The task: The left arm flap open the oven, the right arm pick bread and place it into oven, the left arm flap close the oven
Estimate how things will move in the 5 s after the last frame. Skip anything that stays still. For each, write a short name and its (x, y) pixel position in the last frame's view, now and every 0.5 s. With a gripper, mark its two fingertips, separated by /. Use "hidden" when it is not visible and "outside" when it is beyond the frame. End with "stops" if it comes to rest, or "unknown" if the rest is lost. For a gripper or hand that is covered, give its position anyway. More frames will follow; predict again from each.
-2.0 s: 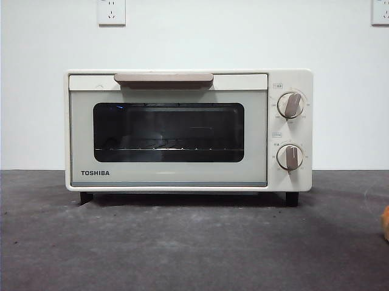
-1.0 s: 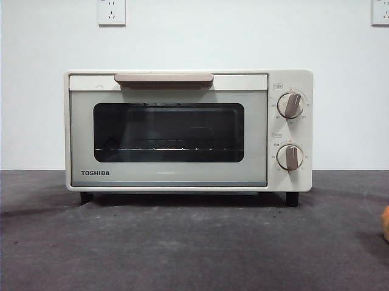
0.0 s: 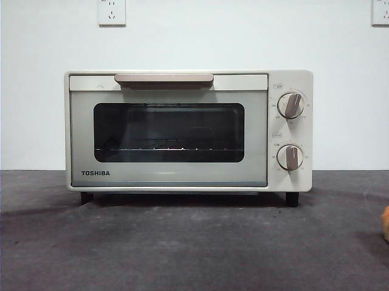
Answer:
golden bread: (387, 224) (387, 224) (387, 224) (387, 224) (387, 224) (387, 224) hidden (386, 207) hidden hidden hidden
left gripper: outside outside outside outside outside outside outside outside (62, 10)/(66, 6) (119, 38)/(126, 31) (151, 69)/(155, 66)
right gripper: outside outside outside (388, 141)/(381, 144) (388, 198)/(378, 206) (388, 231)/(380, 230) (388, 234)/(385, 226) (388, 194)/(388, 201) outside outside outside

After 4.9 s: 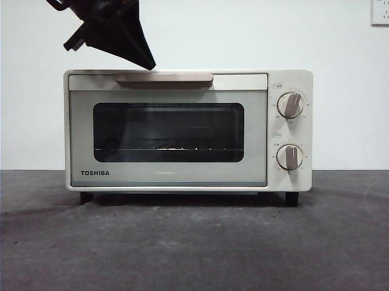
golden bread: hidden hidden hidden hidden hidden hidden hidden (341, 8) (242, 46) (194, 106) (203, 124)
oven door with window and brown handle: (168, 130) (168, 130) (168, 130) (164, 136) (159, 165) (157, 193) (157, 207) stops
left gripper: (150, 69)/(154, 65) (154, 76)/(160, 73) (156, 76)/(160, 74) (158, 102)/(164, 99) (139, 170)/(145, 166) (132, 195)/(138, 190) (96, 131)/(102, 125) (33, 15)/(40, 10) outside outside outside
right gripper: outside outside outside outside outside outside outside outside (218, 33)/(257, 46) (181, 93)/(210, 104) (196, 110)/(219, 125)

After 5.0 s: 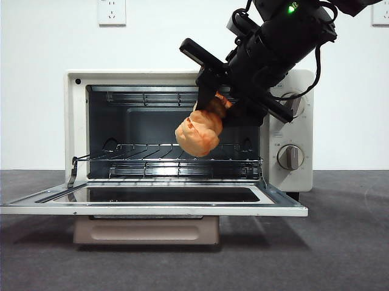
golden bread: (202, 124) (211, 129) (218, 139) (218, 139) (218, 139) (218, 139) (218, 139) (218, 134) stops
oven door with window and brown handle: (157, 206) (157, 206) (157, 206) (157, 206) (157, 206) (157, 206) (157, 204) (159, 171) (165, 135) (168, 130) (168, 130)
left gripper: outside outside outside outside (5, 99)/(9, 95) outside outside (36, 189)/(39, 185) (67, 118)/(68, 115) (74, 65)/(75, 62) (58, 15)/(59, 12)
right gripper: (196, 110)/(218, 125) (187, 113)/(228, 137) (189, 111)/(242, 138) (226, 21)/(290, 61) outside outside outside outside outside outside outside

